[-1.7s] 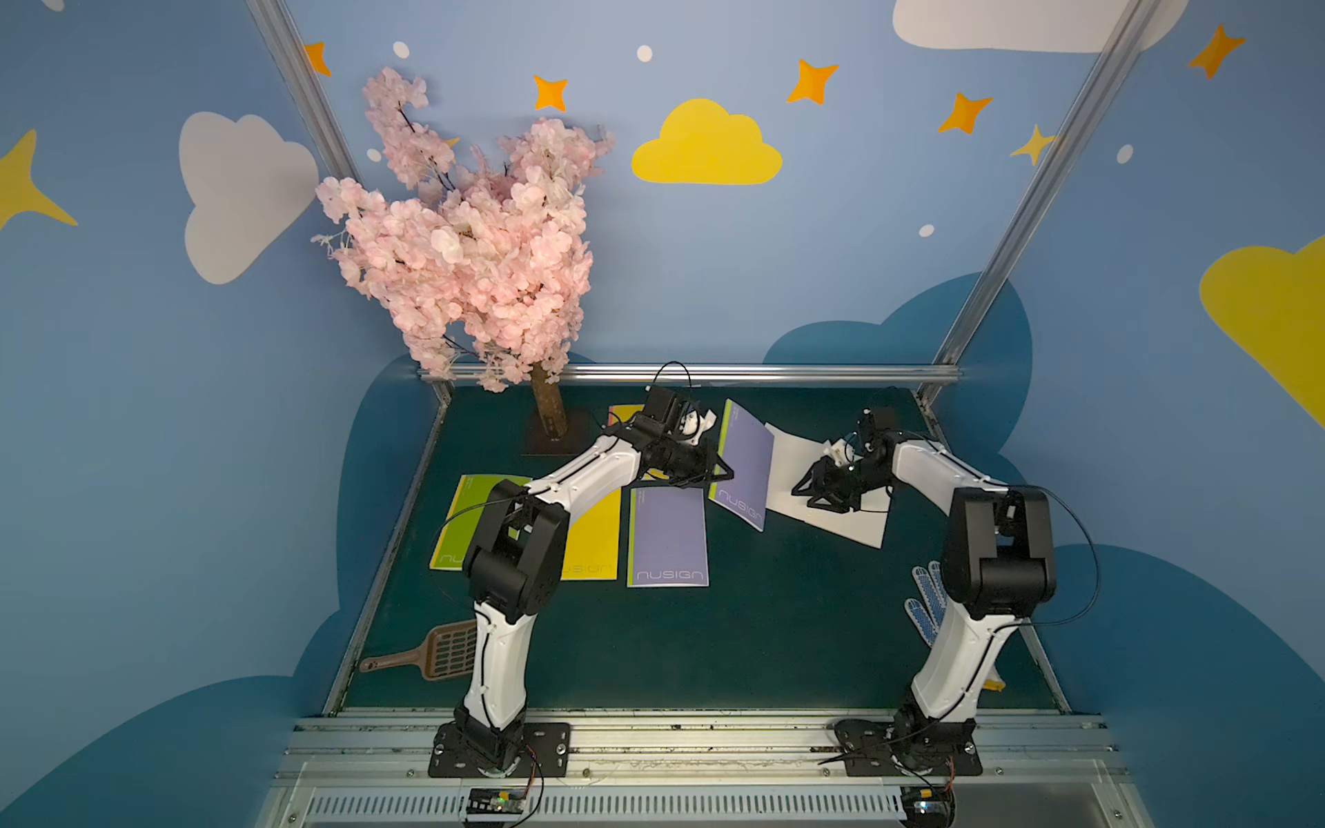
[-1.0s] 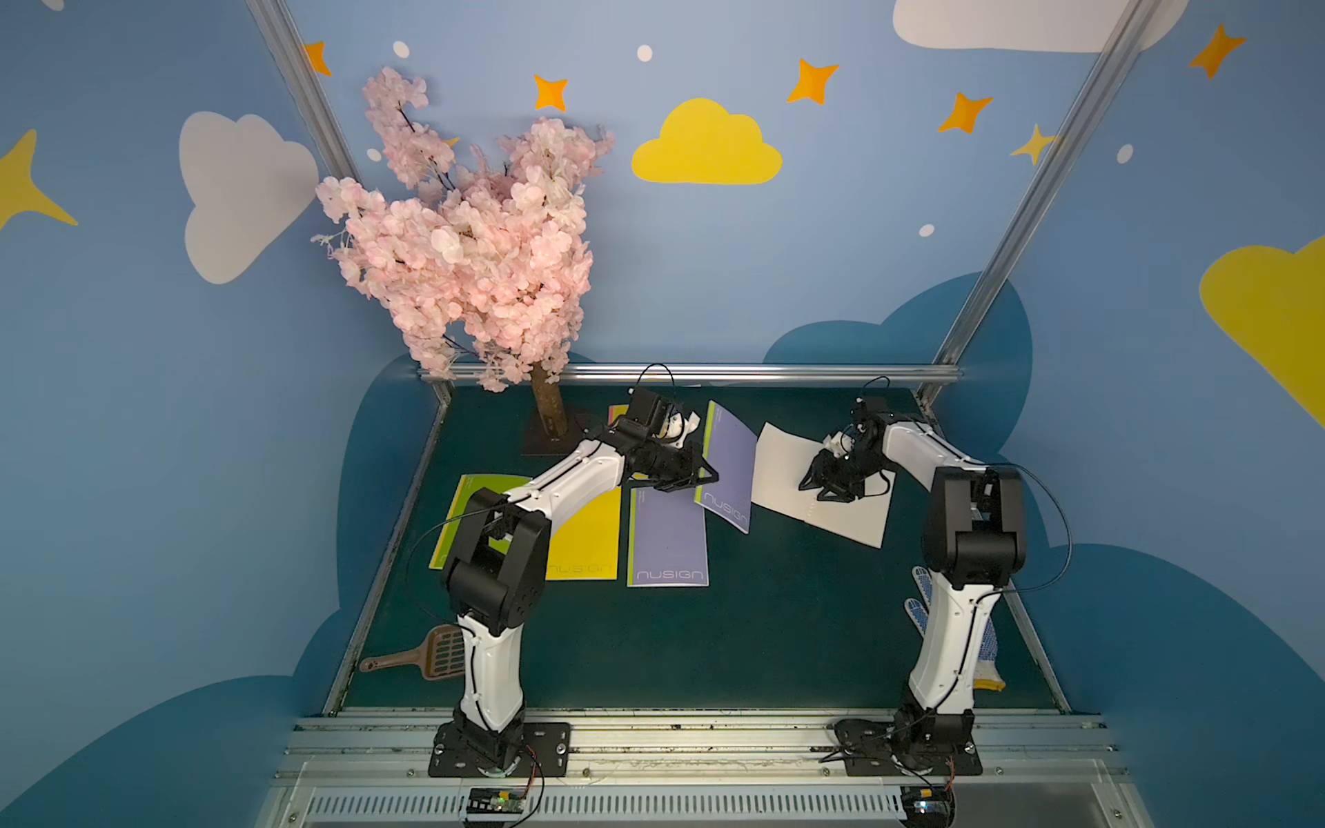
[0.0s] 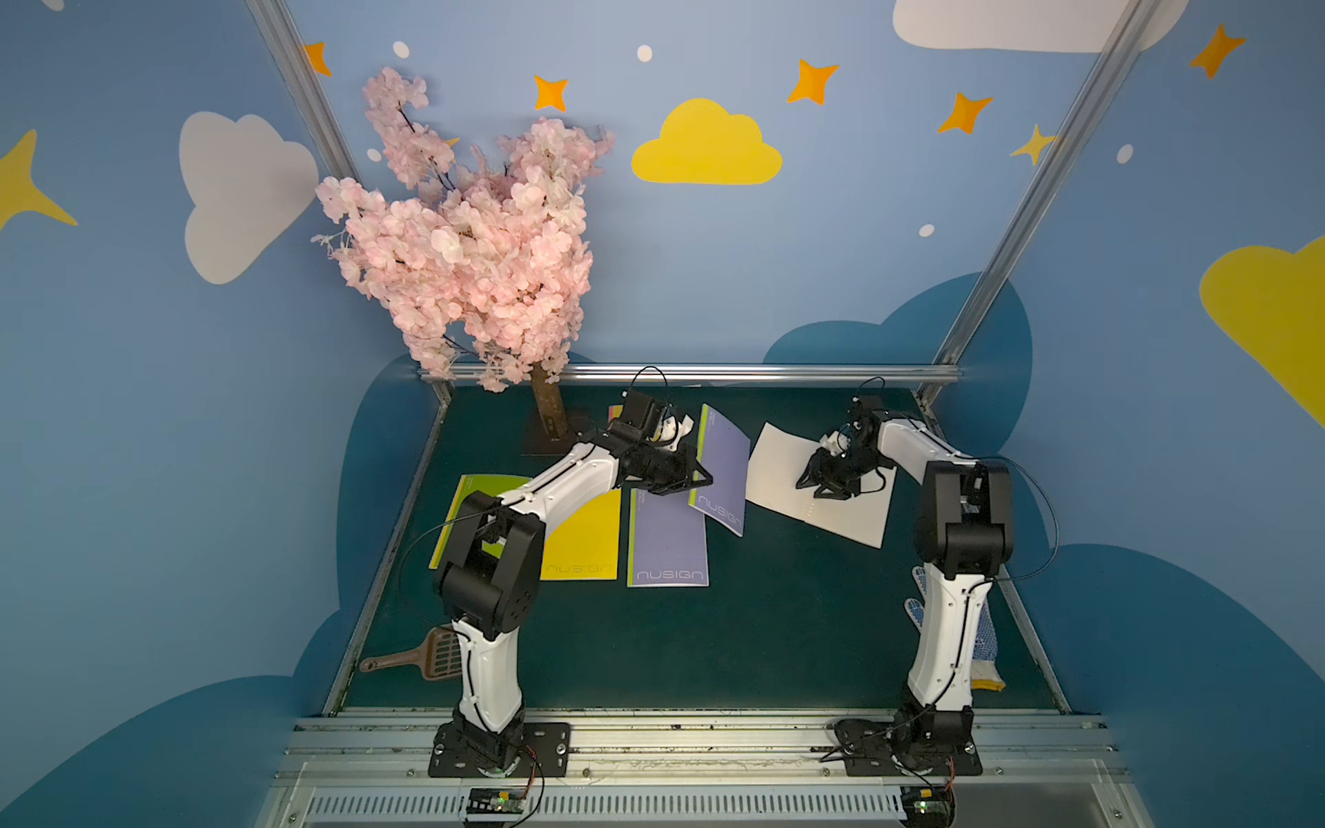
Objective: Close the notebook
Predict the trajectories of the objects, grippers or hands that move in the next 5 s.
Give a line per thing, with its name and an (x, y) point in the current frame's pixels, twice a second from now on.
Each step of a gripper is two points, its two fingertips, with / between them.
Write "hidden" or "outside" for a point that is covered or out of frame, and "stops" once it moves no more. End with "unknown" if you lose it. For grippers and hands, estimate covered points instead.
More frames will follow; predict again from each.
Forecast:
purple notebook: (720, 468) (721, 458) (722, 448) stops
robot's left gripper: (711, 480)/(712, 480) (705, 472)/(706, 471) (709, 461)/(710, 461) (713, 454)/(714, 454) stops
robot's right gripper: (797, 486)/(813, 495) (795, 491)/(812, 499) (791, 502)/(807, 510) (788, 527)/(805, 535) (792, 524)/(809, 532) (809, 471)/(826, 479) (806, 453)/(822, 462) (798, 466)/(814, 474) stops

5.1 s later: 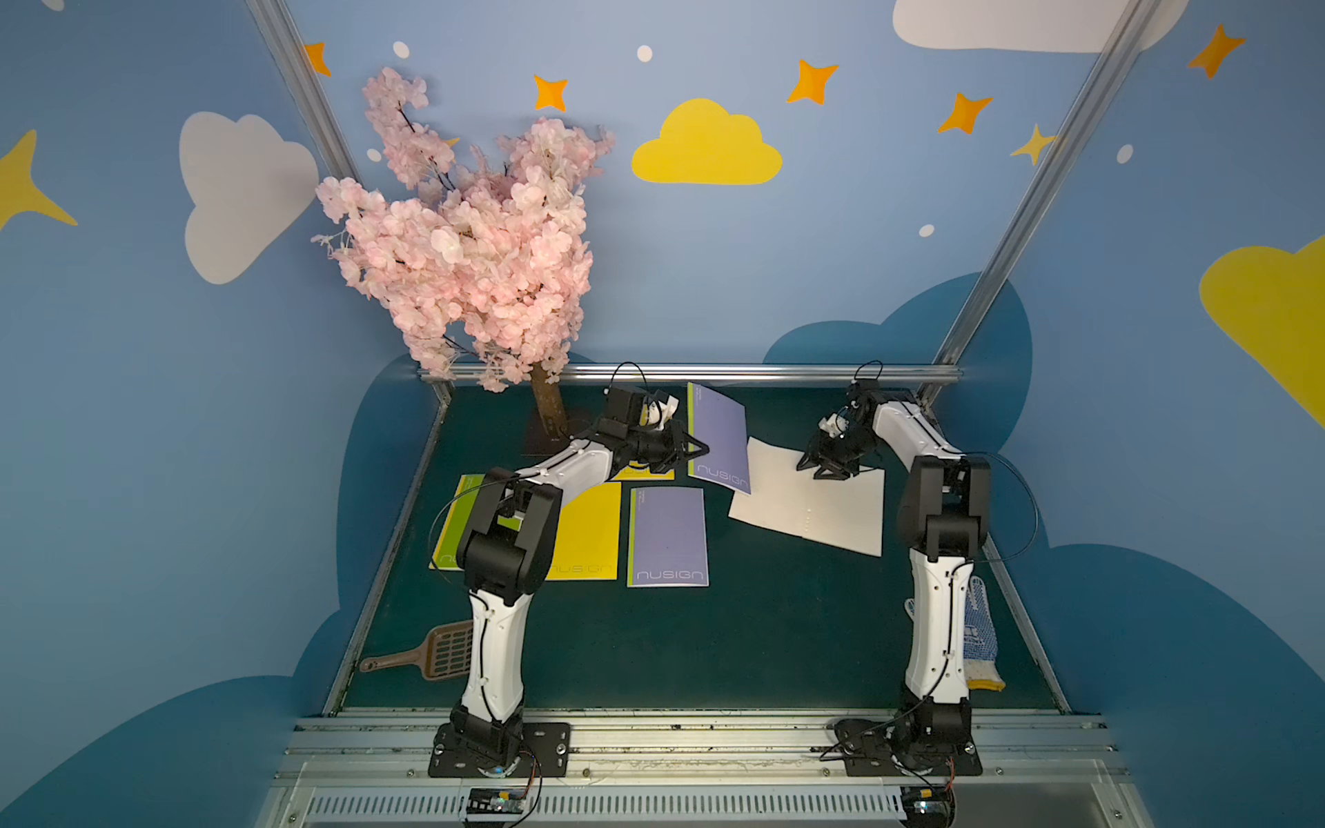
green notebook with white pages: (807, 497) (807, 497) (807, 497) (807, 497) (807, 497) (805, 502) (802, 514) (799, 533) stops
robot's right gripper: (800, 468)/(816, 477) (796, 473)/(814, 479) (794, 474)/(812, 479) (791, 483)/(809, 487) (790, 507)/(809, 511) (785, 518)/(803, 522) (785, 535)/(804, 539) (785, 560)/(804, 564) (782, 568)/(803, 572) (779, 563)/(799, 567) (771, 546)/(791, 551)

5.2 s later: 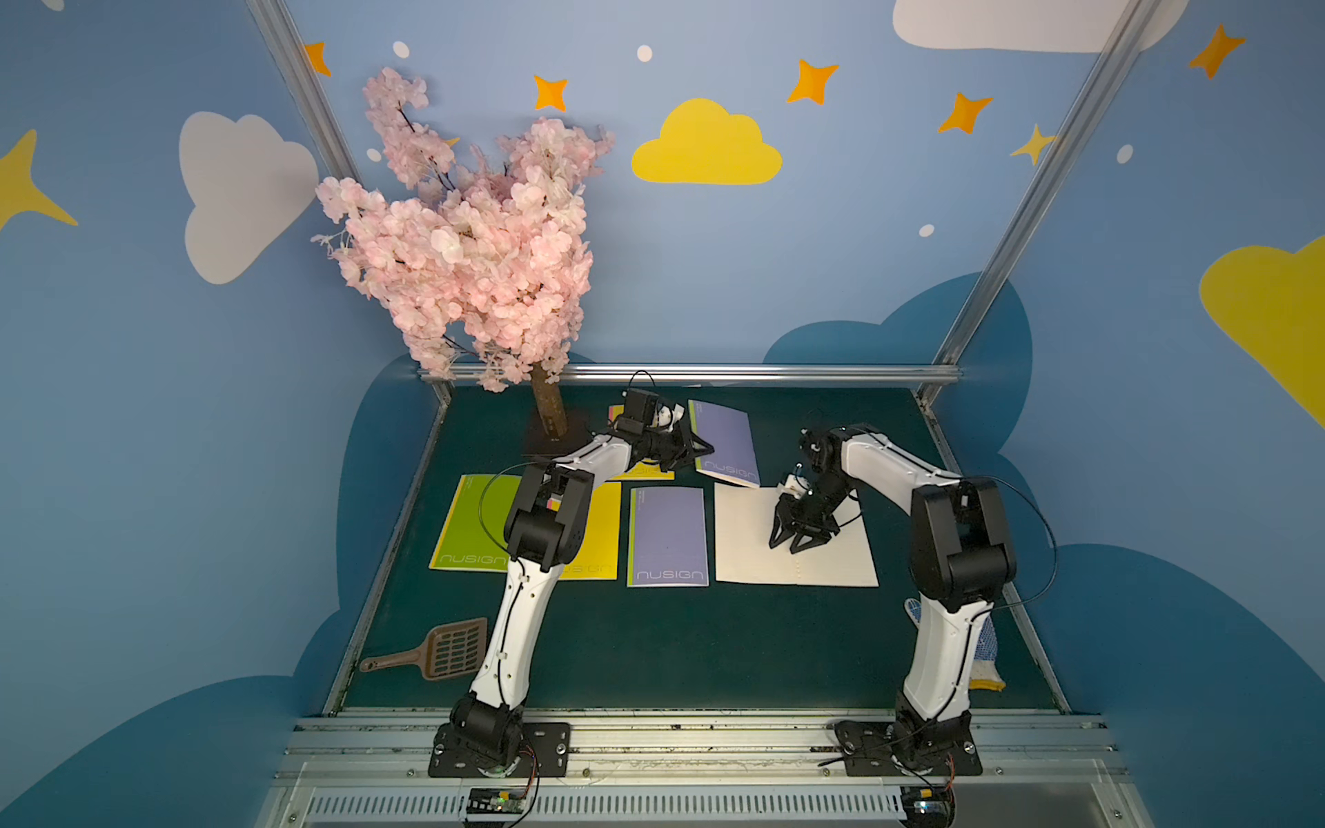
robot's left gripper: (709, 452)/(712, 448) (704, 452)/(710, 446) (694, 461)/(702, 454) (687, 451)/(697, 444) (680, 470)/(692, 462) (700, 493)/(712, 486) (711, 512)/(724, 505) (713, 519)/(727, 513) (713, 524)/(728, 519) (716, 526)/(732, 521) (724, 530)/(739, 526)
robot's right gripper: (771, 546)/(790, 551) (771, 545)/(790, 550) (772, 546)/(791, 551) (772, 547)/(791, 552) (778, 542)/(798, 548) (787, 530)/(806, 537) (788, 521)/(807, 527) (793, 526)/(812, 532) stops

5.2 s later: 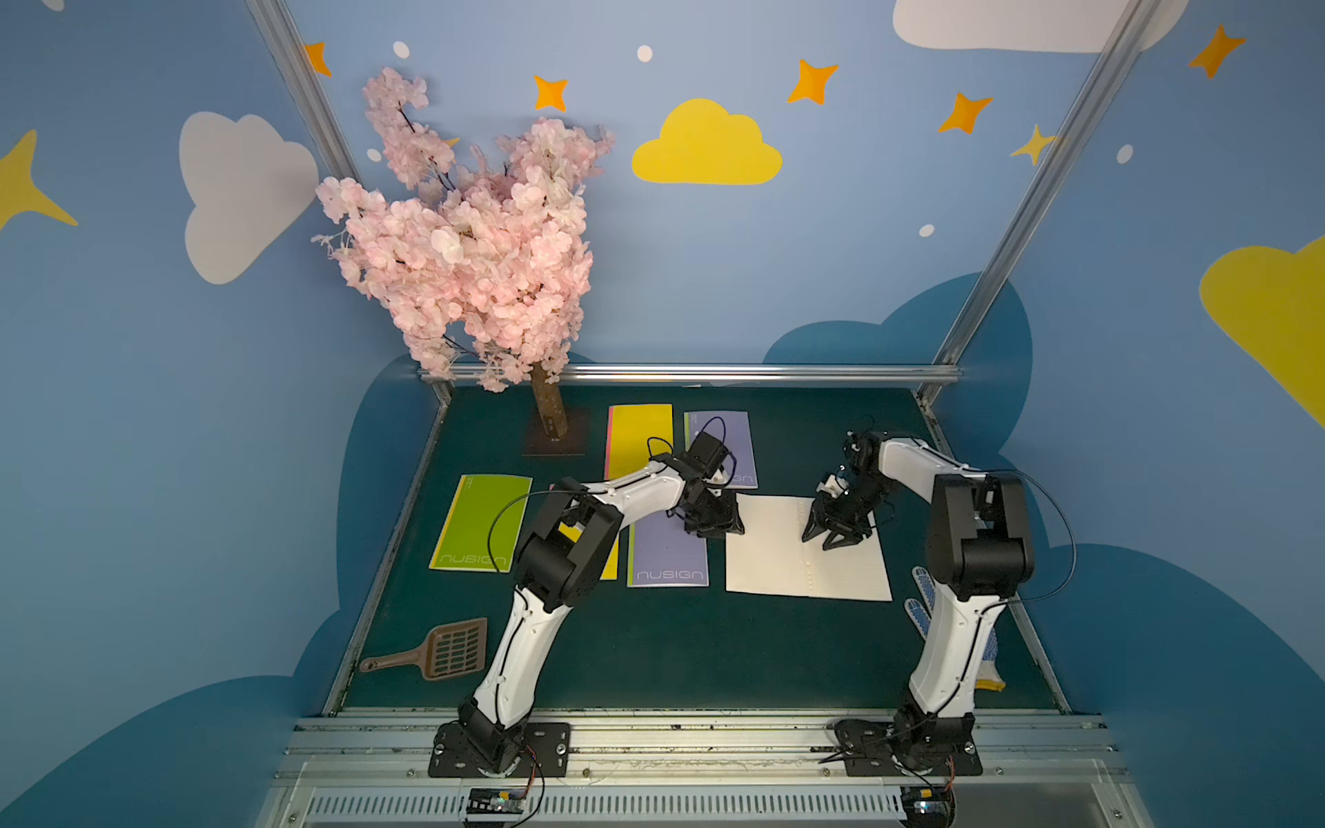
green notebook with white pages: (805, 546) (812, 549) (807, 547) (803, 545) (782, 546) (754, 544) (748, 542) (753, 542) (763, 540) (773, 539) (777, 538)
robot's left gripper: (731, 536)/(746, 531) (741, 538)/(755, 533) (753, 531)/(761, 528) (752, 530)/(752, 530) (723, 529)/(723, 529) (694, 531)/(694, 531) (688, 529)/(693, 527) (698, 521)/(706, 518) (717, 521)/(726, 519) (740, 515)/(750, 513) (767, 522)/(776, 520)

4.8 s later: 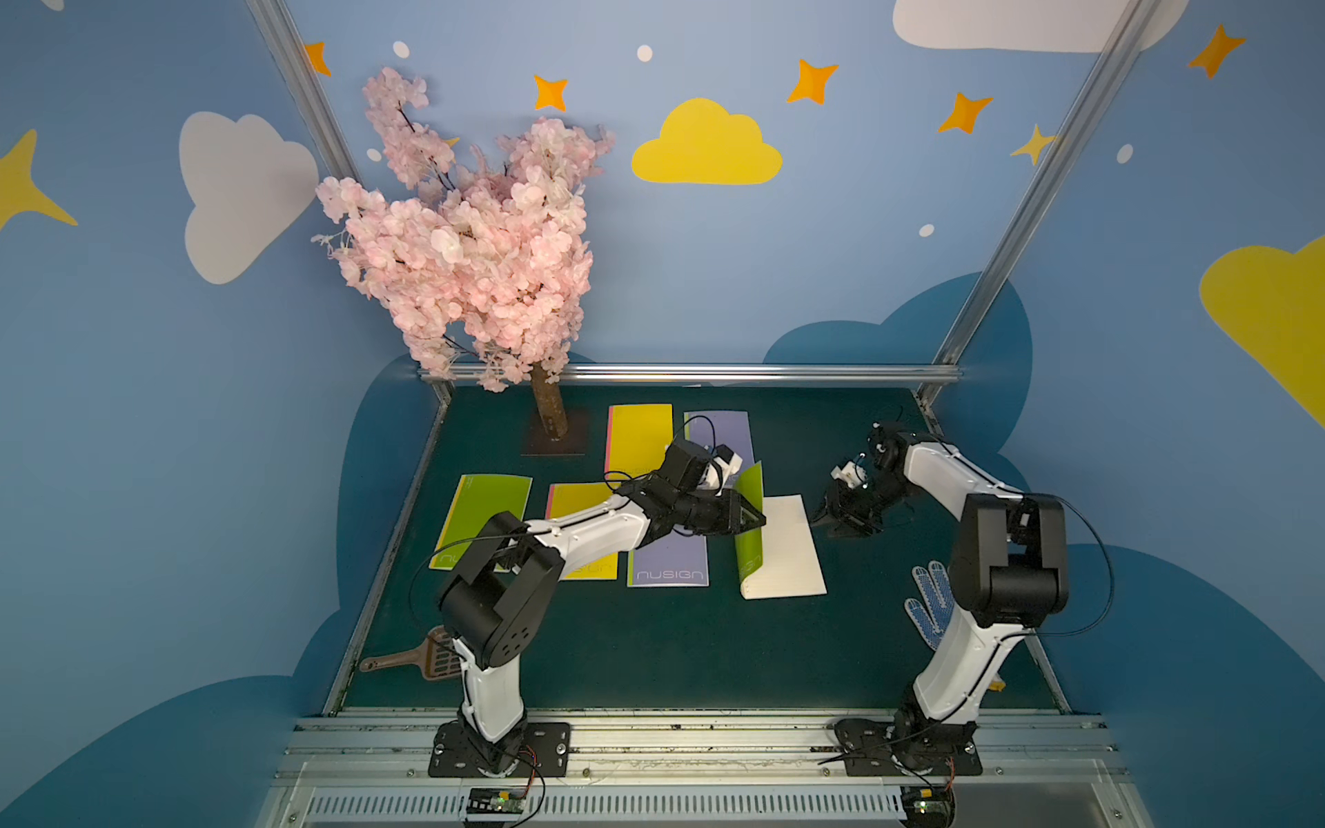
robot's left gripper: (756, 525)/(765, 522) (773, 522)/(783, 519) (771, 522)/(781, 520) (745, 539)/(757, 537) (739, 550)/(751, 547) (739, 552)/(751, 549) (740, 551)/(753, 548) (736, 545)/(748, 542) (736, 536)/(748, 532) stops

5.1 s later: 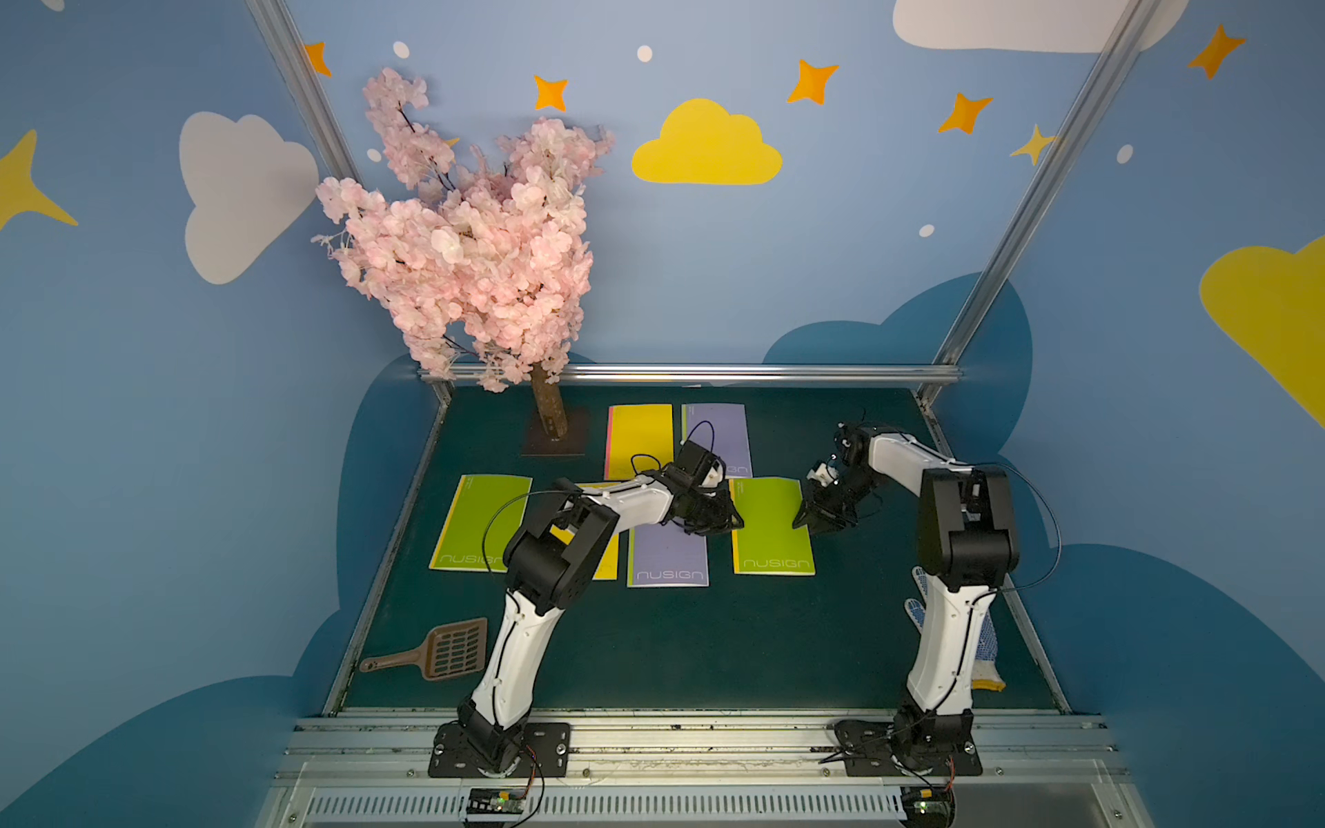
robot's left gripper: (735, 529)/(745, 526) (731, 539)/(742, 536) (723, 537)/(734, 533) (719, 537)/(731, 534) (714, 535)/(727, 532) (703, 511)/(721, 510) (688, 494)/(715, 495) (650, 457)/(698, 462) (590, 453)/(641, 450) (522, 466)/(572, 456) (500, 493)/(549, 485)
robot's right gripper: (792, 526)/(804, 532) (788, 529)/(800, 534) (781, 532)/(792, 536) (778, 532)/(790, 537) (784, 526)/(797, 532) (793, 508)/(810, 515) (807, 474)/(834, 485) (833, 448)/(869, 463) (861, 442)/(899, 460) (870, 440)/(912, 455) (861, 464)/(902, 475)

